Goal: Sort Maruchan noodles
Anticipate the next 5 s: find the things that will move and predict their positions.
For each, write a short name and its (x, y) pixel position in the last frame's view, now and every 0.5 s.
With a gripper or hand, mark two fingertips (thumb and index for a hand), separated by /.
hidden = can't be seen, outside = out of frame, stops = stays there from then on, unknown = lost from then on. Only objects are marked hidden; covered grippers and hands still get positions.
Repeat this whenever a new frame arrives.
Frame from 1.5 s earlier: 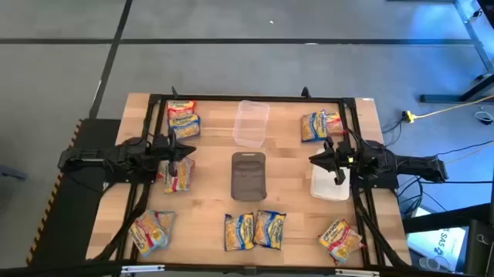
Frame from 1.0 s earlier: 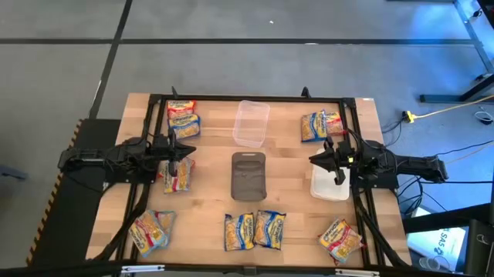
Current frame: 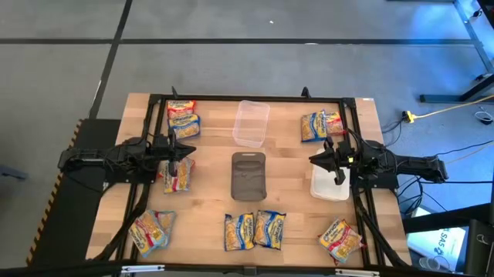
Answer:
robot's left gripper: (196, 149)/(196, 149) (196, 149)/(196, 149) (194, 143)/(194, 144) (197, 146)/(197, 146) (220, 167)/(220, 167) (236, 207)/(236, 207) (238, 225)/(238, 226) (238, 218)/(238, 226) (235, 214)/(235, 223) (234, 218)/(235, 226) (234, 225)/(234, 225)
robot's right gripper: (310, 162)/(309, 160) (310, 161)/(310, 160) (310, 161)/(310, 160) (309, 158)/(309, 156) (310, 159)/(309, 157) (311, 171)/(311, 170) (309, 176)/(308, 175) (308, 175)/(308, 173) (307, 172)/(307, 170) stops

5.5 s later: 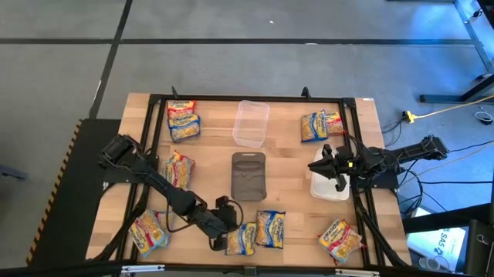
blue ramen packet: (241, 239) (247, 231) (253, 216) (264, 196) (270, 188) (270, 190) (269, 184) (267, 178) (261, 162) (253, 133) (252, 112)
blue ramen packet: (270, 229) (271, 228) (279, 220) stops
robot's left gripper: (239, 228)/(239, 228) (244, 220)/(244, 220) (250, 209)/(250, 209) (257, 192)/(257, 192) (263, 184)/(263, 184) (263, 183)/(263, 183) (264, 181)/(264, 181) (264, 179)/(265, 182) (240, 158)/(242, 164) (226, 145)/(227, 150) (226, 152)/(228, 157)
robot's right gripper: (309, 169)/(308, 167) (310, 174)/(306, 163) (304, 176)/(301, 166) (297, 182)/(293, 172) (279, 193)/(276, 181) (279, 204)/(273, 192) (273, 193)/(269, 181) (270, 184)/(270, 180) (266, 163)/(266, 161) (265, 140)/(265, 138) (264, 112)/(264, 111)

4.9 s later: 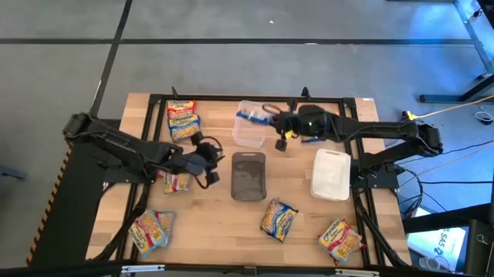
blue ramen packet: (254, 117) (248, 97) (251, 110) stops
robot's left gripper: (224, 151)/(226, 156) (221, 145)/(224, 149) (220, 129)/(223, 133) (233, 133)/(235, 137) (234, 135)/(236, 139) (234, 137)/(236, 141) (234, 137)/(236, 141) (234, 138)/(237, 142) (231, 145)/(233, 149) (241, 178)/(242, 183) (257, 221)/(257, 227)
robot's right gripper: (265, 120)/(265, 119) (259, 100)/(259, 98) (260, 111)/(261, 110) (259, 110)/(259, 109) (262, 110)/(262, 109) (259, 114)/(260, 111) (256, 110)/(258, 103) (256, 106)/(257, 99) (269, 128)/(269, 120) (285, 173)/(284, 165) (297, 215)/(296, 206)

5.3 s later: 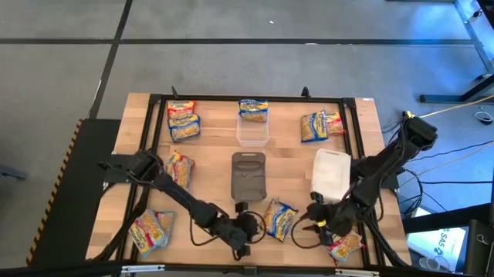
blue ramen packet: (279, 220) (279, 219) (278, 215) (277, 213) (275, 214) (273, 216) (273, 219) (275, 221) (272, 218) (270, 218) (268, 219)
robot's left gripper: (260, 226)/(260, 232) (263, 230)/(263, 236) (263, 238)/(263, 245) (271, 219)/(272, 225) (267, 225)/(268, 231) (267, 225)/(268, 231) (267, 225)/(268, 231) (267, 225)/(268, 230) (267, 224)/(269, 230) (268, 222)/(269, 228) (261, 231)/(261, 237)
robot's right gripper: (301, 228)/(300, 220) (291, 218)/(291, 210) (284, 216)/(284, 208) (283, 217)/(284, 209) (281, 214)/(284, 204) (277, 219)/(283, 206) (271, 227)/(275, 216) (278, 233)/(282, 223) (269, 225)/(273, 216) (267, 218)/(271, 211) (271, 218)/(271, 217)

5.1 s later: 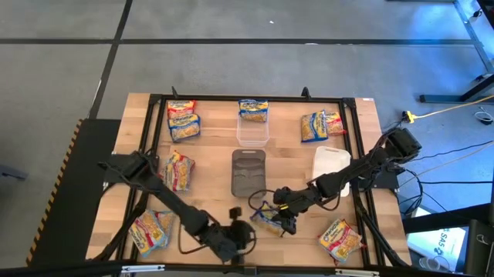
blue ramen packet: (268, 219) (256, 175) (250, 124) (250, 102) (251, 106) (251, 109) (251, 109) (251, 110) (252, 113) stops
human hand: outside outside outside outside (281, 275)/(276, 270) (281, 275)/(277, 270) (281, 275)/(277, 270) (280, 274)/(276, 268) (279, 273)/(275, 265) (277, 272)/(274, 261) (279, 272)/(276, 259)
robot's left gripper: (254, 232)/(255, 238) (231, 201)/(231, 207) (228, 183)/(229, 189) (230, 179)/(231, 184) stops
robot's right gripper: (272, 219)/(272, 218) (262, 188)/(262, 185) (257, 123)/(257, 121) (259, 101)/(259, 99) (255, 112)/(255, 110) (254, 117)/(254, 115) (256, 111)/(255, 110) (256, 115)/(256, 114) (256, 120)/(256, 118) (254, 121)/(254, 115) (255, 115)/(256, 108)

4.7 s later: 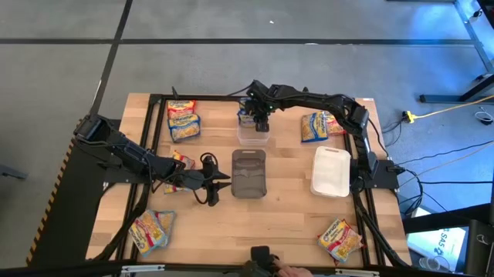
blue ramen packet: (313, 126) (313, 126) (313, 126) (313, 126) (313, 126) (313, 126) (309, 131) (302, 139) (295, 162) (293, 191) hidden
robot's left gripper: (231, 178)/(232, 183) (231, 178)/(232, 183) (231, 179)/(232, 184) (231, 179)/(232, 184) (231, 179)/(232, 184) (231, 178)/(232, 184) (231, 178)/(232, 183) (231, 178)/(232, 183) (228, 191)/(229, 196) (241, 228)/(241, 234) (254, 258)/(254, 264)
robot's right gripper: (255, 119)/(255, 112) (255, 111)/(256, 104) (255, 106)/(257, 99) (263, 110)/(264, 103) (289, 113)/(292, 106) (311, 121)/(316, 116) (311, 125)/(311, 125) (300, 137)/(300, 136) (290, 163)/(290, 163) (290, 195)/(290, 194) (279, 227)/(279, 227)

